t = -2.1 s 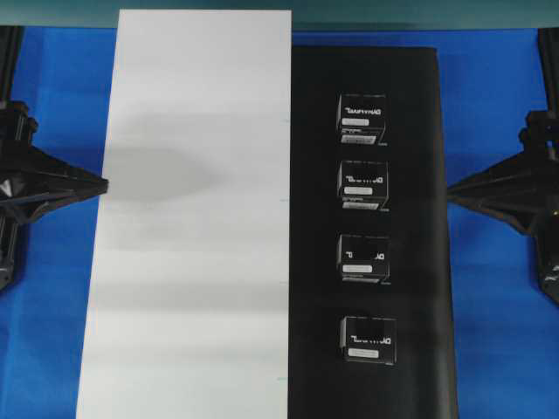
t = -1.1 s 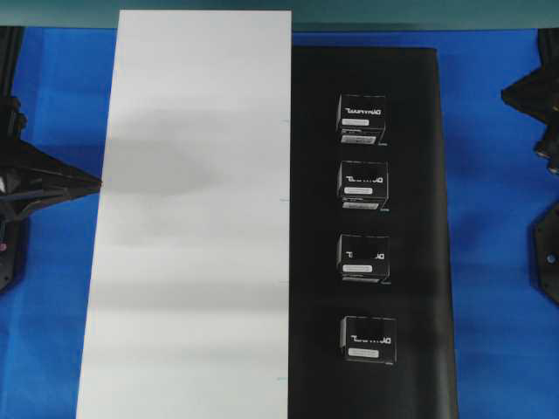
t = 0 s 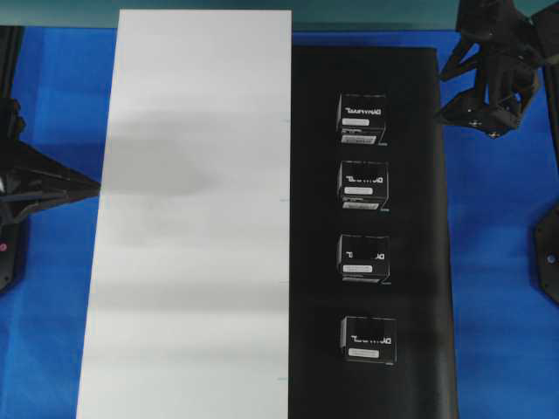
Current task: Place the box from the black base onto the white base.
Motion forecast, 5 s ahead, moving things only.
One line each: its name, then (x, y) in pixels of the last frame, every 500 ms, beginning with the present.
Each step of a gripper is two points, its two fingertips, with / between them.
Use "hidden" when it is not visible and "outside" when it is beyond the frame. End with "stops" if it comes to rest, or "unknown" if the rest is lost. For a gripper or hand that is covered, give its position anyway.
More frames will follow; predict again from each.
black Dynamixel box: (362, 119) (362, 119) (362, 119) (362, 119) (362, 119) (362, 119) (362, 118) (361, 112) (358, 99) (346, 86) (313, 75)
robot's right gripper: (434, 125)/(441, 74) (419, 132)/(419, 81) (402, 143)/(401, 93) (390, 146)/(387, 96) (379, 149)/(376, 99) (363, 146)/(360, 95) (355, 144)/(354, 92) (353, 143)/(351, 109) (358, 134)/(354, 103) (353, 106)/(350, 74) (311, 98)/(305, 65)

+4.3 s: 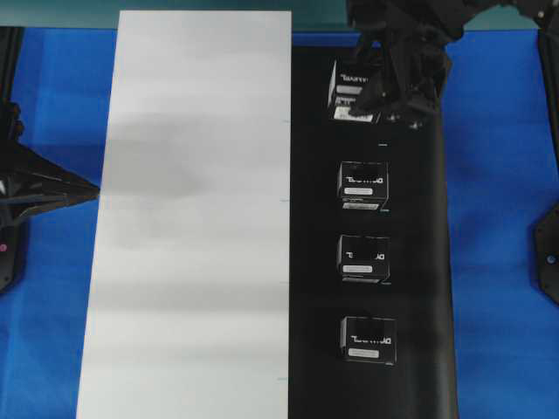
black Dynamixel box: (356, 91) (330, 79) (289, 70) (266, 80) (266, 86) stops
robot's right gripper: (352, 113)/(350, 82) (331, 100)/(327, 67) (287, 91)/(281, 57) (263, 100)/(260, 68) (261, 106)/(258, 74) (261, 108)/(258, 77) (261, 111)/(258, 75) (253, 117)/(250, 59) (251, 116)/(248, 57) (229, 90)/(228, 27) (229, 77)/(225, 10)

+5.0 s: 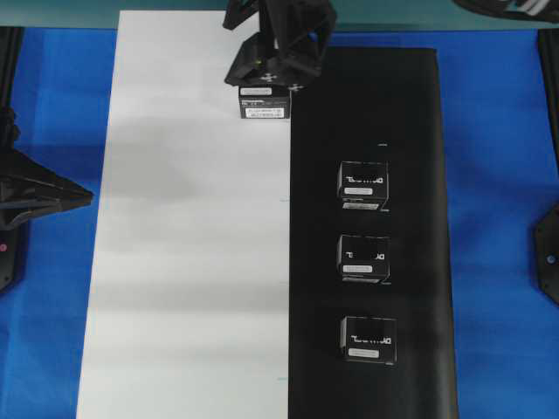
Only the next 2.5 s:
robot's right gripper: (229, 77)/(226, 10) (274, 73)/(277, 5) (335, 88)/(344, 17) (383, 123)/(394, 56) (420, 158)/(429, 93) (443, 187)/(448, 121)

